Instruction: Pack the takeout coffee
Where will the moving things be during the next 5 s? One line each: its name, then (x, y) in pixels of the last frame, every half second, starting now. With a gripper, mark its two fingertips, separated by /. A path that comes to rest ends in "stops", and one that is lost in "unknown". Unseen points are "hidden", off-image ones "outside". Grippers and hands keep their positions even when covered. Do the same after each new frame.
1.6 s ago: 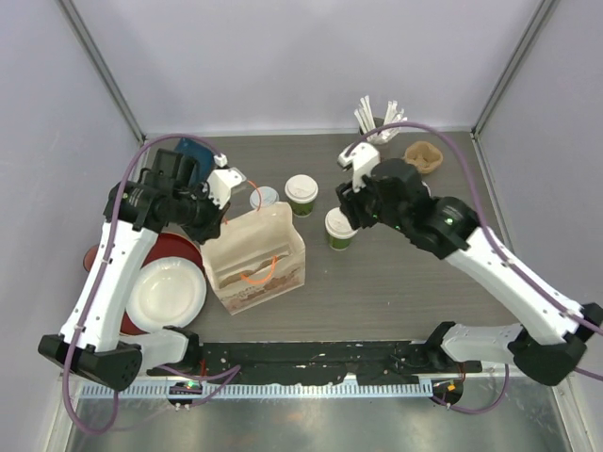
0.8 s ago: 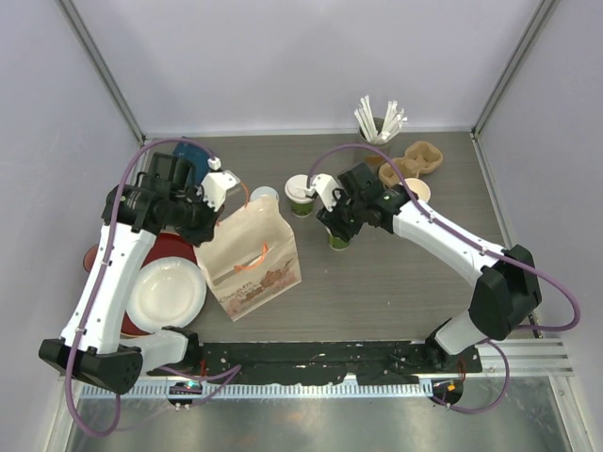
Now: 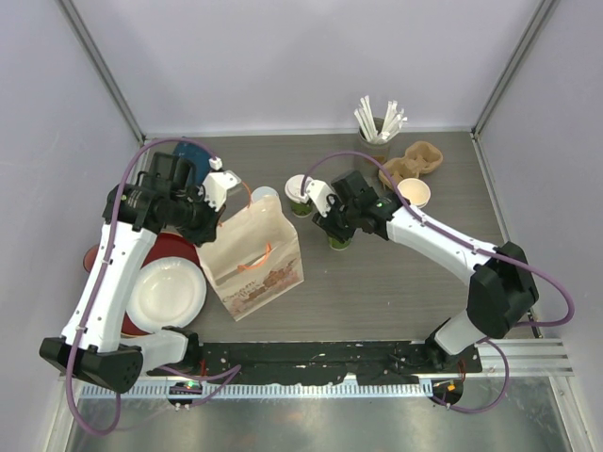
paper bag with orange handles: (251, 258) (252, 257) (256, 257) (262, 257) (266, 259) (268, 262) (269, 265) (271, 267) stops
green coffee cup with white lid: (340, 229) (341, 231) (342, 229) (332, 203) (315, 190) (301, 221) (288, 252) hidden hidden hidden hidden
robot's left gripper: (215, 237)/(215, 238) (216, 238)/(216, 238) (218, 238)/(218, 238) (226, 236)/(227, 237) (230, 237)/(230, 237) stops
robot's right gripper: (330, 234)/(335, 225) (333, 232)/(335, 228) (334, 231)/(337, 228) (342, 198)/(345, 194) (304, 190)/(306, 184) (274, 232)/(275, 227) (281, 255)/(281, 249) (288, 268)/(288, 263) (292, 271)/(292, 267) (293, 276)/(292, 266) (287, 269)/(288, 247)

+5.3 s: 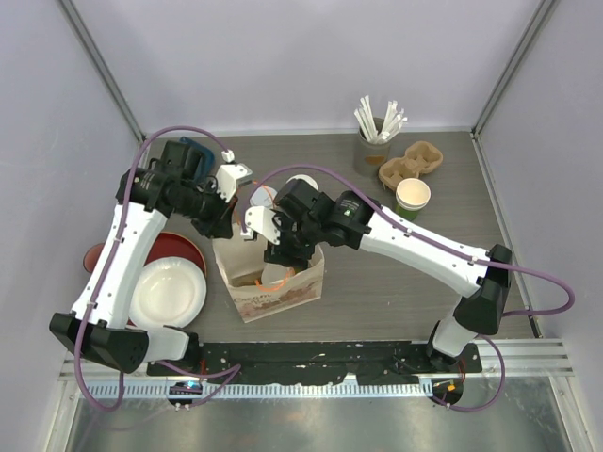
paper bag with orange handles: (269, 272) (267, 270) (267, 268) (266, 266) (265, 264) (262, 263) (253, 267) (248, 267) stops
green coffee cup with white lid: (275, 279) (274, 275) (274, 273) (273, 270) (272, 269) (269, 270) (262, 272) (257, 272) stops
robot's left gripper: (232, 234)/(232, 235) (232, 234)/(232, 234) (232, 234)/(232, 234) (231, 233)/(231, 234) (229, 233)/(229, 233) (225, 237)/(225, 238) (210, 241)/(210, 241) (200, 241)/(200, 241) stops
robot's right gripper: (285, 265)/(286, 240) (278, 259)/(281, 234) (273, 249)/(279, 222) (272, 246)/(278, 218) (268, 225)/(277, 196) (329, 114)/(353, 99) (303, 168)/(314, 156) (289, 193)/(296, 178) (296, 202)/(302, 186) (294, 205)/(298, 192) (295, 201)/(297, 195)

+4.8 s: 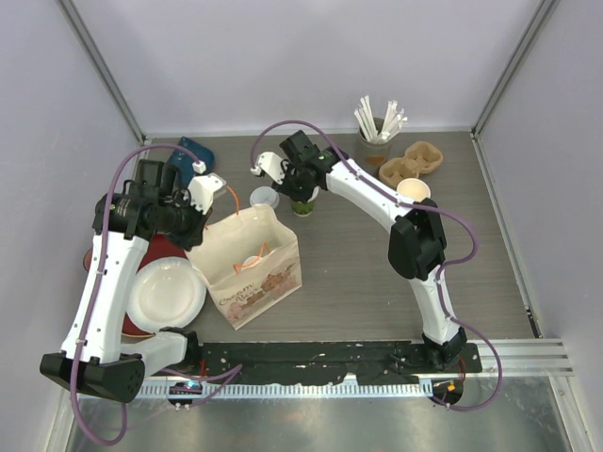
green coffee cup with white lid: (302, 195) (305, 197) (305, 199) (305, 199) (304, 197) (303, 194) (305, 196) (312, 176) (301, 171) (279, 196) (250, 230)
robot's left gripper: (201, 241)/(201, 241) (202, 241)/(202, 241) (203, 241)/(203, 241) (203, 242)/(203, 242) (199, 242)/(200, 242) (200, 241)/(200, 242) (200, 242)/(201, 242) (208, 239)/(209, 239) (217, 236)/(217, 237) stops
robot's right gripper: (295, 200)/(296, 195) (297, 201)/(298, 196) (301, 188)/(301, 188) (298, 195)/(302, 185) (291, 206)/(297, 194) (292, 199)/(293, 197) (295, 198)/(295, 198) (307, 176)/(307, 176) (304, 169)/(304, 169) (287, 206)/(287, 205) (248, 234)/(248, 233)

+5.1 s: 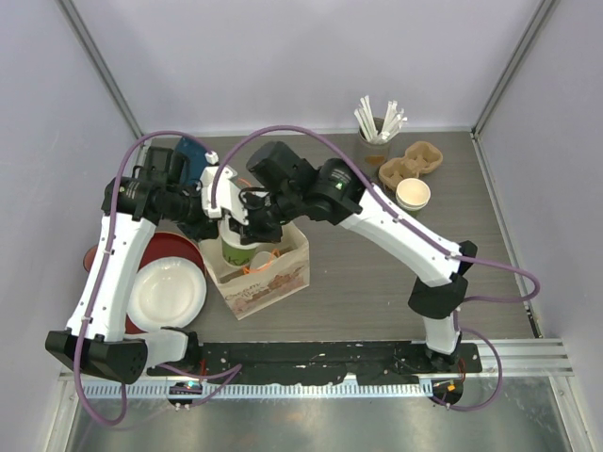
green coffee cup with white lid: (265, 267) (272, 261) (273, 263) (278, 265) (278, 266) (278, 266) (278, 266) (278, 266) (278, 263) stops
green coffee cup with white lid: (239, 240) (234, 256) (236, 265) hidden hidden hidden hidden hidden hidden (239, 268) (240, 268)
robot's right gripper: (242, 243)/(242, 242) (240, 266)/(240, 266) (243, 276)/(243, 276) (249, 287)/(248, 286) (249, 290)/(249, 290) (249, 291)/(249, 291) (248, 291)/(248, 290) (249, 289)/(248, 288) (253, 286)/(246, 273) (252, 266)/(246, 247) (251, 252)/(247, 231)

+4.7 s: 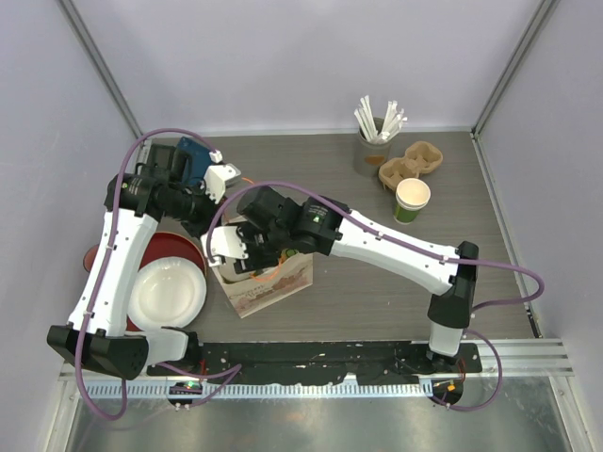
paper bag with orange handles: (262, 266) (261, 266) (263, 262) (267, 260) (270, 257) stops
robot's left gripper: (223, 234)/(223, 234) (224, 234)/(224, 234) (227, 234)/(228, 234) (235, 233)/(235, 233) stops
robot's right gripper: (252, 261)/(247, 240) (252, 240)/(251, 218) (255, 202)/(261, 179) (289, 121)/(306, 107) (361, 82)/(378, 78) (351, 111)/(361, 107) (354, 110)/(359, 108) (364, 119)/(364, 119) (381, 78)/(381, 78) (371, 60)/(371, 60) (349, 75)/(366, 65)

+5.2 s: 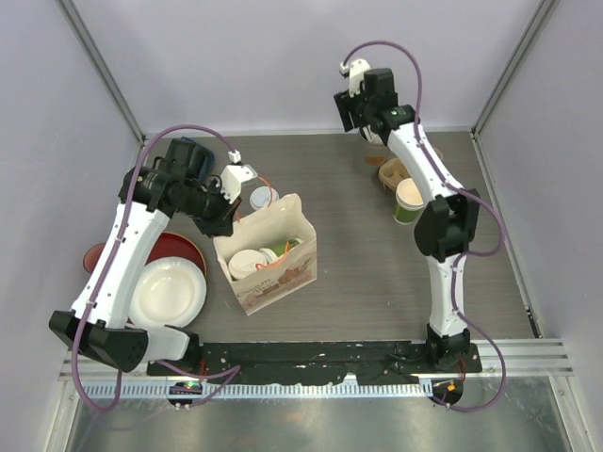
white wrapped straw: (368, 123) (368, 123) (368, 123) hidden (377, 117) (347, 115) (294, 145) (280, 192) (272, 219) (268, 235) (268, 234)
robot's right gripper: (344, 119)/(364, 109) (356, 117)/(369, 111) (354, 115)/(364, 109) (356, 116)/(357, 116) (370, 86)/(371, 86) (373, 50)/(374, 49) (293, 135)/(293, 134) (286, 168)/(285, 167) (281, 159)/(294, 134) (337, 99)/(358, 89) (350, 119)/(354, 117)

